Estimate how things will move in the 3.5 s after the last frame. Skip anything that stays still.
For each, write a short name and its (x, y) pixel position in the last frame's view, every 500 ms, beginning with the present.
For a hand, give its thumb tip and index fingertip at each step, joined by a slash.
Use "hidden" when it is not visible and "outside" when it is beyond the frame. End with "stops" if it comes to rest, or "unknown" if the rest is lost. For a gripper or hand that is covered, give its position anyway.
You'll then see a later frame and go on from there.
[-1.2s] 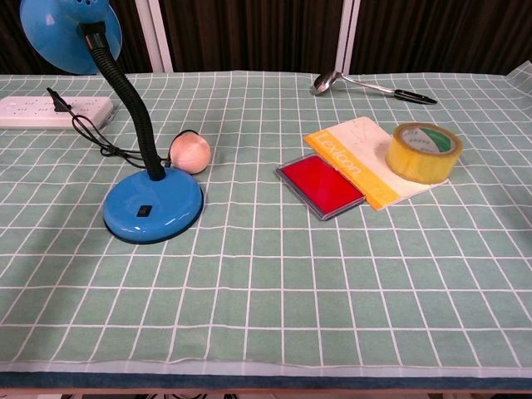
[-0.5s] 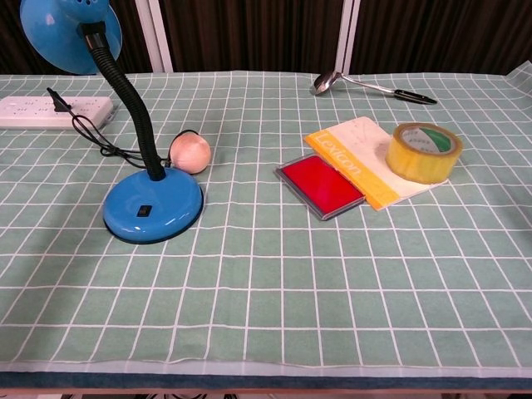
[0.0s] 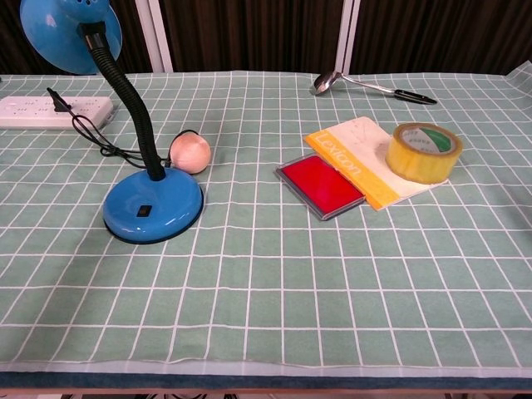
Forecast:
left robot hand: outside (74, 196)/(115, 182) (98, 216)/(134, 203) (104, 218)/(141, 207) (107, 224)/(144, 211) (103, 216)/(138, 192) (95, 197)/(126, 156) outside

